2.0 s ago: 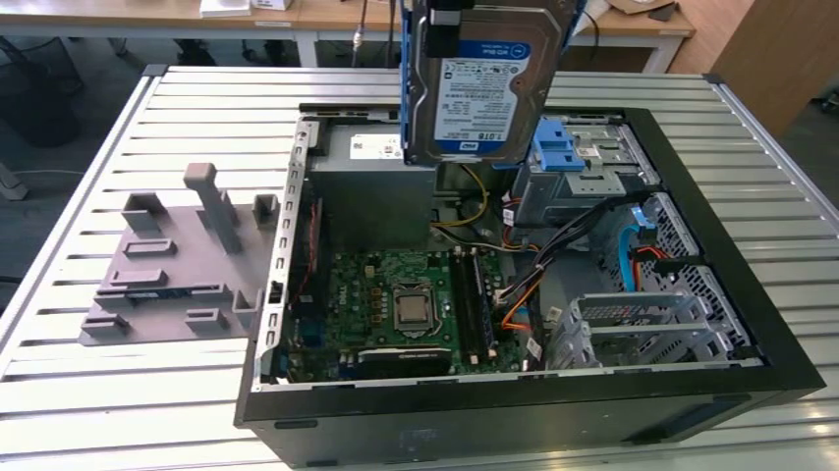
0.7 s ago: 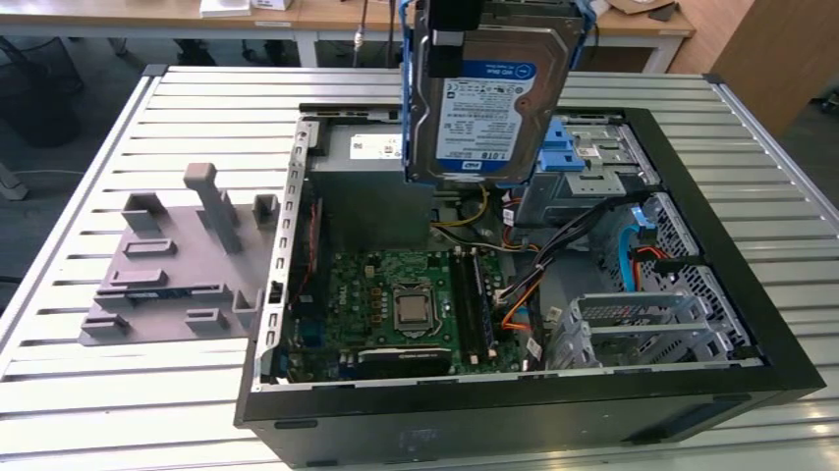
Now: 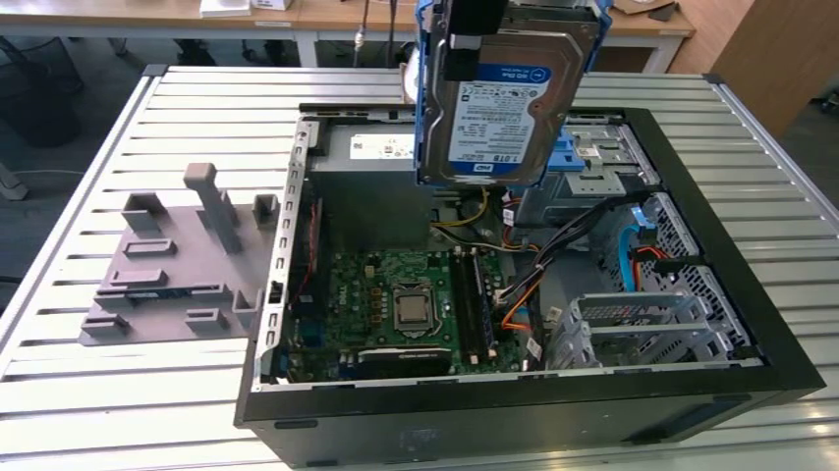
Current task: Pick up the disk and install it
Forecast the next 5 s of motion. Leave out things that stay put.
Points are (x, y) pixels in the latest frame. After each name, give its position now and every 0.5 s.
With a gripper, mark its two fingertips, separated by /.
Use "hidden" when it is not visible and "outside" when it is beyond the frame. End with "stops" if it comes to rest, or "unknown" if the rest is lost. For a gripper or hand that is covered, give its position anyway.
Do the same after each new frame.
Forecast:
hard disk in blue caddy: (501, 105) (504, 114) (508, 124) (516, 133) (532, 137) (538, 151) (543, 166) (549, 177) (554, 183) (555, 188) (557, 196)
gripper: (455, 54)/(457, 77) (457, 60)/(460, 83) (459, 74)/(462, 98) (466, 83)/(469, 108) (486, 87)/(490, 112) (494, 99)/(498, 124) (497, 115)/(502, 142) (500, 130)/(506, 159) (507, 134)/(512, 162) (509, 138)/(515, 167) (508, 145)/(515, 175)

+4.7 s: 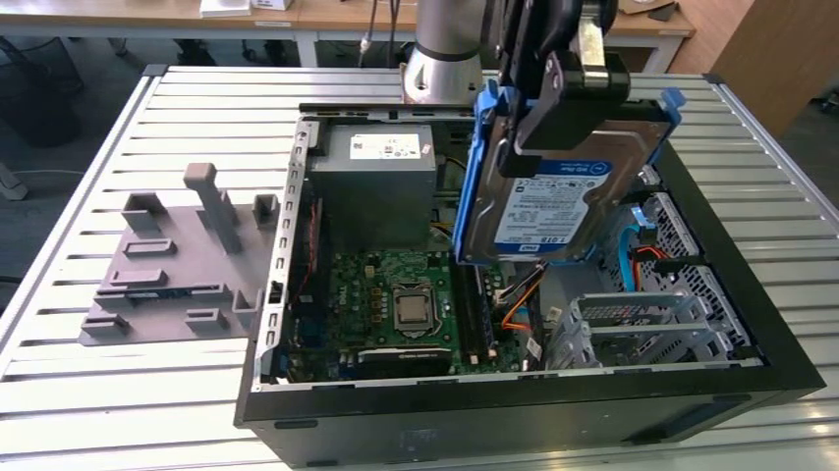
hard disk in blue caddy: (556, 190) (558, 200) (564, 207) (573, 211) (580, 216) (587, 222) (594, 228) (604, 232) (614, 236) (625, 240) (637, 244)
gripper: (508, 141)/(515, 170) (509, 150)/(516, 180) (513, 161)/(520, 191) (525, 164)/(533, 195) (537, 167)/(546, 197) (542, 173)/(552, 204) (546, 183)/(555, 215) (552, 189)/(563, 222) (562, 195)/(573, 227) (578, 198)/(590, 230) (595, 199)/(607, 231)

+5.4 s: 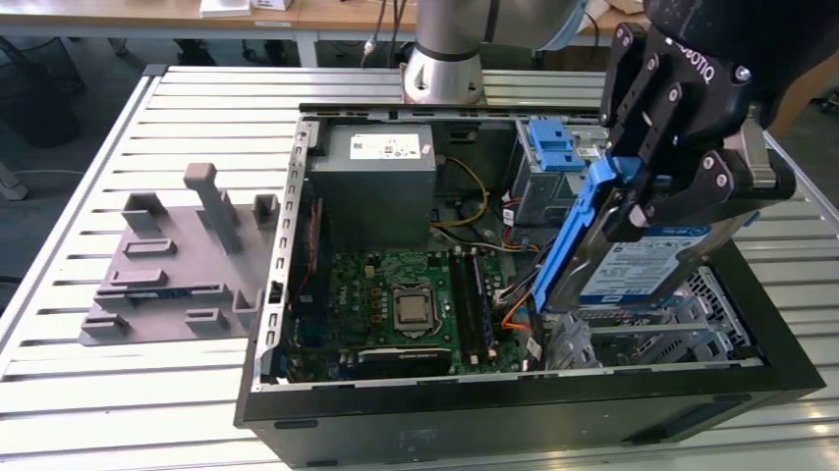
hard disk in blue caddy: (648, 246) (651, 247) (653, 247) (655, 247) (662, 248) (674, 249) (687, 250) (696, 251) (700, 253) stops
gripper: (605, 202)/(618, 233) (611, 203)/(624, 234) (611, 203)/(624, 235) (613, 203)/(626, 235) (619, 205)/(633, 236) (631, 206)/(646, 237) (644, 207)/(660, 238) (653, 208)/(669, 238) (661, 209)/(677, 240) stops

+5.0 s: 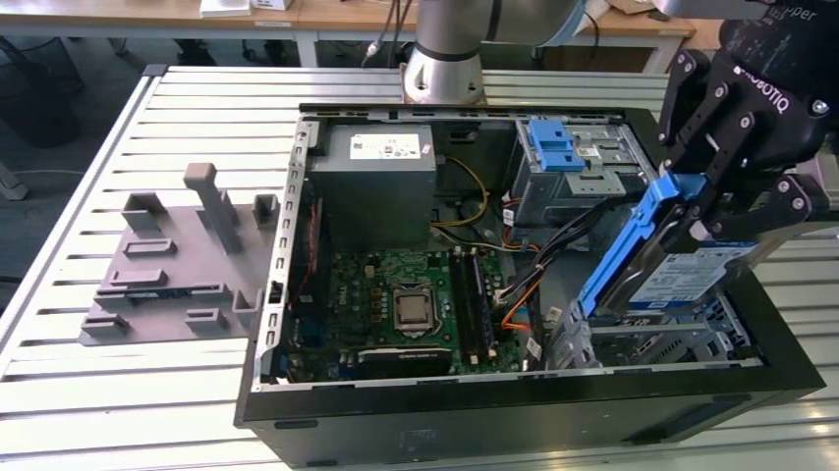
hard disk in blue caddy: (699, 258) (697, 260) (696, 262) (695, 264) (693, 266) (690, 270) (688, 273) (685, 275) (683, 278) stops
gripper: (660, 214)/(676, 245) (661, 216)/(676, 246) (661, 219)/(677, 249) (660, 221)/(675, 252) (658, 224)/(673, 255) (655, 228)/(670, 258) (652, 232)/(667, 262) (650, 235)/(664, 265) (648, 239)/(662, 269) (646, 242)/(660, 272) (644, 245)/(657, 275)

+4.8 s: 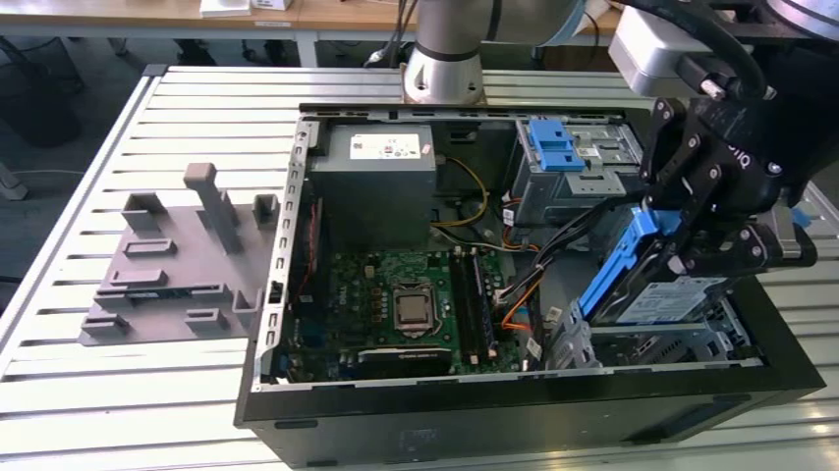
hard disk in blue caddy: (679, 281) (677, 284) (676, 286) (674, 288) (673, 290) (670, 292) (668, 293) (667, 295) (665, 297) stops
gripper: (645, 244)/(658, 274) (643, 247)/(656, 277) (641, 250)/(654, 279) (639, 252)/(652, 282) (638, 254)/(651, 284) (636, 256)/(649, 286) (635, 259)/(647, 288) (633, 261)/(645, 290) (631, 263)/(643, 293) stops

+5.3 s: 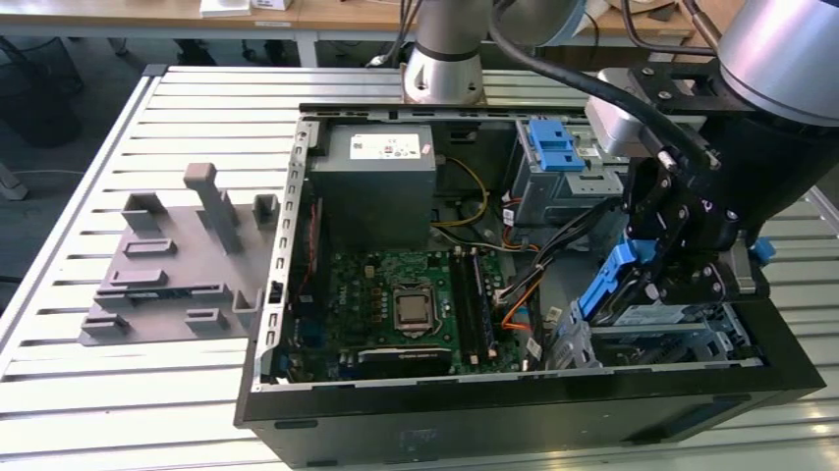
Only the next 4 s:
hard disk in blue caddy: (661, 302) (659, 304) (657, 306) (655, 309) (654, 310) (654, 312) (653, 313) stops
gripper: (627, 269)/(639, 298) (625, 272)/(637, 301) (624, 274)/(635, 303) (621, 277)/(633, 305) (620, 280)/(630, 308) (619, 280)/(630, 308) (619, 281)/(630, 309) (616, 284)/(627, 312) (615, 286)/(625, 315)

